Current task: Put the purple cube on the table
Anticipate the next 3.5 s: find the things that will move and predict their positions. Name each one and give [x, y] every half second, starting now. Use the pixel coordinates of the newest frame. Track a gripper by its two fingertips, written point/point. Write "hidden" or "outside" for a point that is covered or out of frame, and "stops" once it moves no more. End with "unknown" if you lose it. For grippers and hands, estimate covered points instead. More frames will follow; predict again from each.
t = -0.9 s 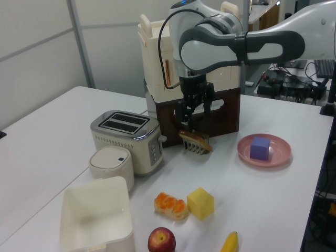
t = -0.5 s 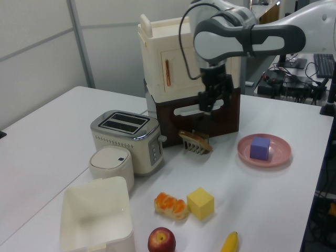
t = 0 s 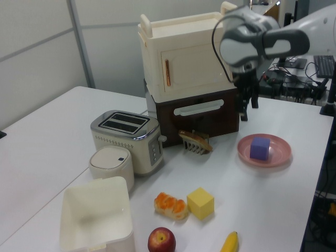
purple cube: [260, 148] [260, 148] [260, 148] [259, 143] [238, 144] [212, 162] [203, 172] [201, 174]
gripper: [256, 108]/[245, 120] [259, 133]/[252, 146] [264, 136]/[260, 149] [263, 140]/[261, 148] [243, 129]/[240, 135] [217, 156]/[212, 164] [214, 155]/[205, 169] [208, 132]/[194, 147]

